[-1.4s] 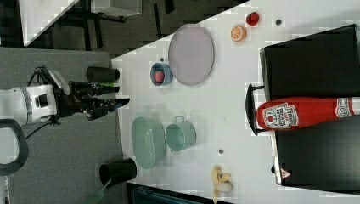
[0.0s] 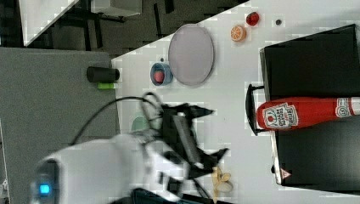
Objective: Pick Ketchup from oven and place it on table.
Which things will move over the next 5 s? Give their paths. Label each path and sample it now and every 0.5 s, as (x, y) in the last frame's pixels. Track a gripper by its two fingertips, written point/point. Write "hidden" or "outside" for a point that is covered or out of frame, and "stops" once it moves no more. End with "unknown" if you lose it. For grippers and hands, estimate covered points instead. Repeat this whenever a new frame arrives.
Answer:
red ketchup bottle: (307, 112) (307, 112) (307, 111) (308, 110) (273, 99) (218, 84) (163, 69) (168, 75) (192, 88) (213, 100) (218, 106)
black robot gripper: (214, 112)/(228, 149) (259, 97)/(272, 137) (279, 94)/(283, 132) (282, 99)/(285, 131) (250, 95)/(257, 123) (199, 87)/(212, 110) (147, 78)/(167, 97) (155, 84)/(173, 101) (182, 95)/(196, 110) (199, 101)/(210, 115) (177, 88)/(191, 104)

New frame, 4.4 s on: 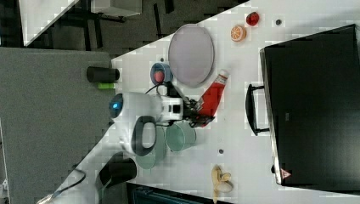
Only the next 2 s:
red ketchup bottle: (212, 99) (217, 105) (223, 111) stops
black robot gripper: (204, 103)/(214, 117) (182, 91)/(195, 106) (159, 78)/(176, 96) (121, 82)/(139, 100) (92, 87)/(110, 107)

